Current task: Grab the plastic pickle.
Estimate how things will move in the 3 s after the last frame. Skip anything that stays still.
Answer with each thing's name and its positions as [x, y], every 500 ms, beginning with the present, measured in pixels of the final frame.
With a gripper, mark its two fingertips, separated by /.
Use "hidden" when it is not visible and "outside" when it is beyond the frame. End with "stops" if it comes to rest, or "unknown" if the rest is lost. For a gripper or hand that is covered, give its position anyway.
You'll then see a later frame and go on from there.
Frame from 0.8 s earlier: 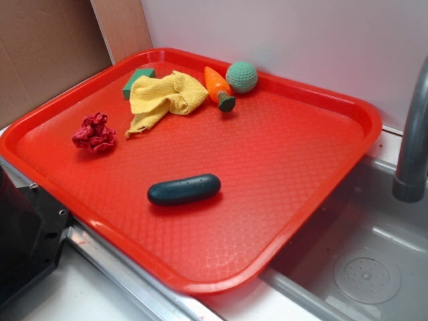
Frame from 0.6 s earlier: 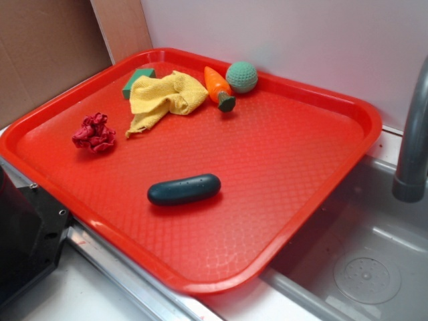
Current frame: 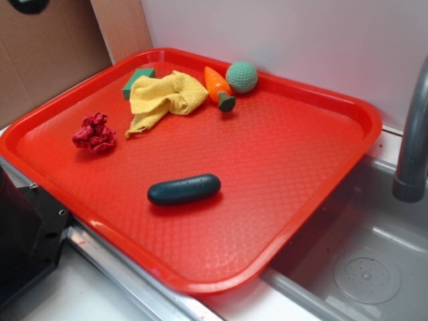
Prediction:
dark green plastic pickle: [184, 190] [184, 190] [184, 190] [184, 190] [179, 187] [168, 164] [148, 104]
robot's right gripper: outside/[44, 8] [107, 45]/[120, 68] [160, 108]/[174, 140] [180, 161]/[192, 202] [192, 185]/[199, 224] [179, 172]/[187, 195] [140, 76]/[156, 88]

